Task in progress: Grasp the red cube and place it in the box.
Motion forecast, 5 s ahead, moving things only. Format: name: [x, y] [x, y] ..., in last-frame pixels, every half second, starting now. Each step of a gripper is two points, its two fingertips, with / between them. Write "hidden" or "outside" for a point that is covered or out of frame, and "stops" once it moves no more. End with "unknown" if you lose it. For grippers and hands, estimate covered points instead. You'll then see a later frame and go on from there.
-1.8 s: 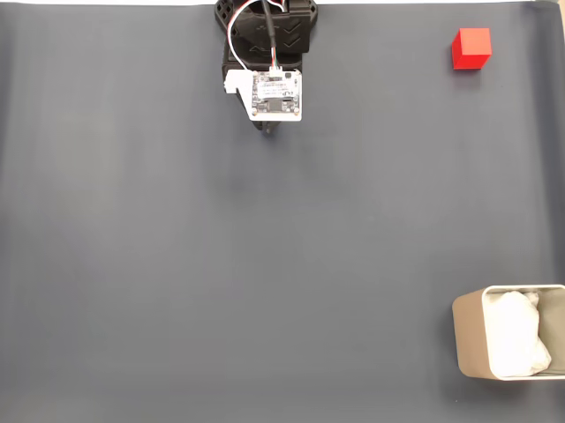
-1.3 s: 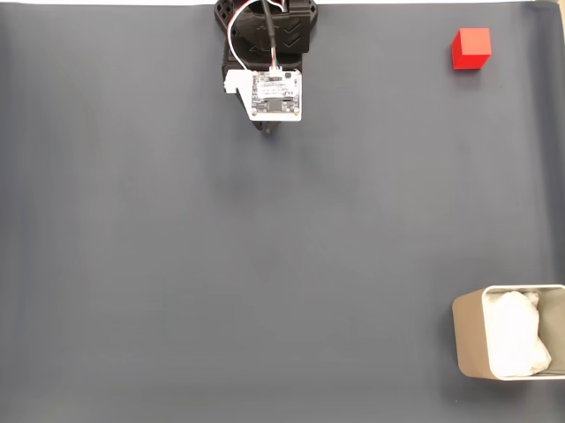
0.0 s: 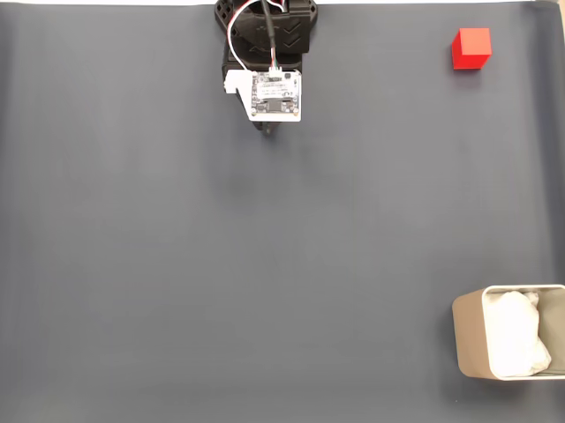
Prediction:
black robot gripper: [260, 130]/[268, 133] [263, 129]/[274, 131] [265, 149]/[278, 151] [277, 174]/[291, 176] [350, 171]/[364, 169] [432, 137]/[445, 130] [482, 96]/[493, 88] [500, 58]/[509, 48] [507, 36]/[514, 25] outside outside

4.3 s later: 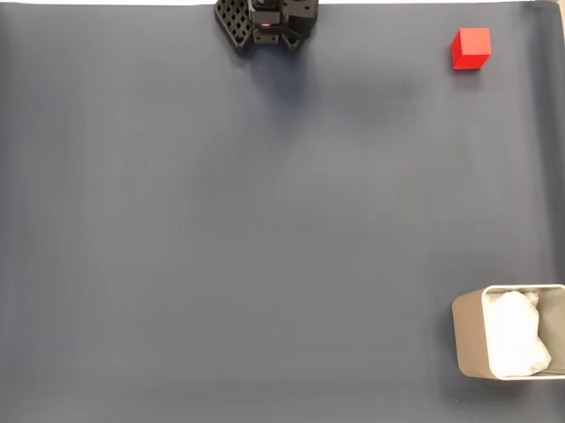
black robot gripper: outside outside outside [483, 40]/[489, 0] [477, 51]/[485, 3] [475, 59]/[484, 7] [474, 67]/[483, 12] [473, 74]/[482, 18] stops

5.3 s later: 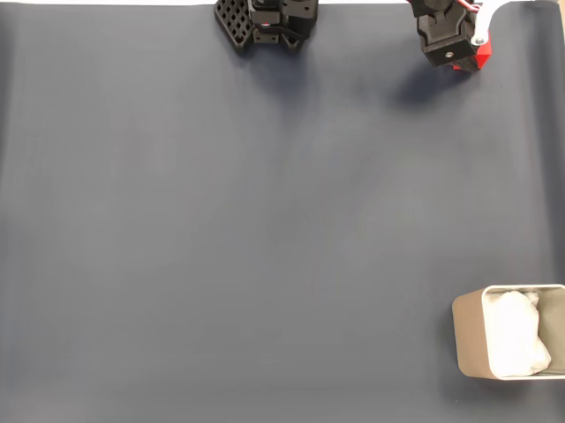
red cube: [471, 48] [472, 50] [480, 52] [503, 72] [512, 130] [515, 185] [523, 231] [534, 266] [543, 292] [541, 313] [537, 322]
black robot gripper: [474, 71]/[479, 26] [476, 71]/[480, 37] [483, 74]/[488, 39] [503, 94]/[513, 57] [505, 154]/[525, 110] [501, 210]/[533, 166] [506, 256]/[544, 213] [517, 291]/[557, 250] [528, 317]/[563, 276] [525, 338]/[563, 297] [520, 347]/[560, 307]

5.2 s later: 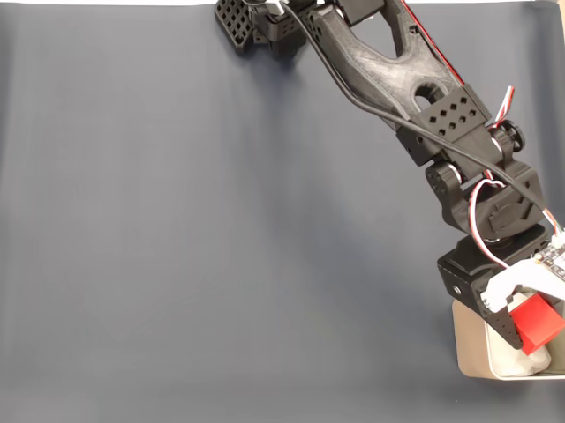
red cube: [536, 323] [535, 323] [534, 323] [498, 337] stops
black robot gripper: [519, 348]/[559, 308] [519, 348]/[562, 306] [520, 348]/[563, 304] [522, 348]/[563, 282] [523, 349]/[563, 282] [524, 349]/[563, 285] [493, 358]/[529, 314] [357, 366]/[371, 362] [282, 229]/[294, 229] [264, 153]/[273, 156] [262, 130]/[271, 133]

